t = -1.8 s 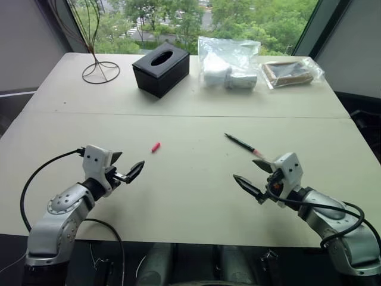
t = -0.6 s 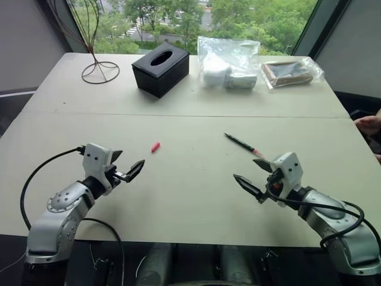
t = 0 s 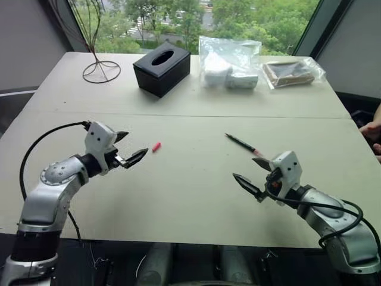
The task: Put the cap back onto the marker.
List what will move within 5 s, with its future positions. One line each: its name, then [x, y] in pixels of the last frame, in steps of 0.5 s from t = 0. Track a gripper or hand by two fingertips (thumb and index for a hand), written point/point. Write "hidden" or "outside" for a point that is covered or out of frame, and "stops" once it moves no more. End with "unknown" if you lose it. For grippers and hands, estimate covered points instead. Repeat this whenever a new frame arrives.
black marker: [245, 147] [244, 147] [241, 146] [239, 145] [239, 145] [241, 135] [234, 137] [222, 147] [218, 145] [220, 145] [244, 141]
pink marker cap: [155, 147] [154, 148] [152, 148] [150, 148] [150, 148] [150, 148] [150, 148] [151, 147] [152, 147] [151, 148] [174, 126]
left gripper: [129, 132]/[149, 148] [153, 134]/[166, 154] [165, 136]/[174, 158] [162, 138]/[172, 160] [161, 139]/[172, 160] [140, 131]/[154, 150] [131, 132]/[148, 147] [140, 141]/[158, 152] [141, 141]/[161, 150] [149, 145]/[154, 148] [174, 123]/[177, 127]
right gripper: [252, 159]/[232, 173] [251, 137]/[233, 153] [246, 127]/[231, 144] [236, 131]/[224, 147] [230, 135]/[224, 143] [230, 129]/[227, 132] [223, 130]/[220, 134] [211, 139]/[209, 142] [208, 137]/[205, 141] [210, 137]/[207, 141] [232, 136]/[230, 140]
human hand on the right: [374, 145]/[376, 156] outside outside [376, 162]/[379, 167] [376, 163]/[379, 167] [375, 162]/[379, 167] [375, 161]/[379, 167] [377, 163]/[380, 167] stops

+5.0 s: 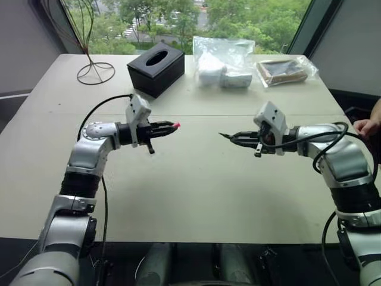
black marker: [244, 141] [228, 140] [228, 143] [228, 143] [226, 144] [226, 146] [226, 146] [226, 146] [226, 150] [224, 149] [222, 149]
pink marker cap: [174, 126] [195, 134] [195, 137] [196, 137] [197, 135] [192, 135] [192, 136] [195, 139] [198, 145] stops
left gripper: [174, 123]/[177, 127] [196, 132]/[198, 136] [195, 135]/[196, 140] [197, 135]/[198, 140] [198, 132]/[199, 138] [193, 133]/[195, 138] [193, 134]/[195, 139] [196, 137]/[197, 142] [198, 143]/[199, 148] stops
right gripper: [232, 136]/[230, 140] [216, 135]/[214, 139] [217, 138]/[215, 142] [217, 138]/[215, 142] [213, 140]/[212, 144] [213, 141]/[211, 145] [213, 141]/[211, 145] [213, 141]/[211, 145] [213, 146]/[212, 151] [211, 146]/[210, 151] [209, 146]/[208, 151]
human hand on the left: [361, 132]/[363, 135] [361, 132]/[363, 135] [364, 125]/[357, 123] [361, 119]/[364, 126] stops
human hand on the right: [378, 164]/[380, 168] [377, 164]/[380, 168] [374, 158]/[379, 166] [372, 154]/[378, 164] [374, 158]/[379, 165] stops

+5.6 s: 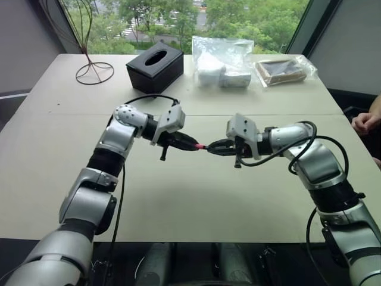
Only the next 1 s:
black marker: [221, 149] [229, 149] [259, 143]
pink marker cap: [198, 146] [206, 145] [241, 133]
left gripper: [199, 144]/[199, 149] [195, 143]/[193, 156] [174, 122]/[181, 133]
right gripper: [208, 146]/[207, 151] [217, 145]/[217, 150] [250, 137]/[248, 141]

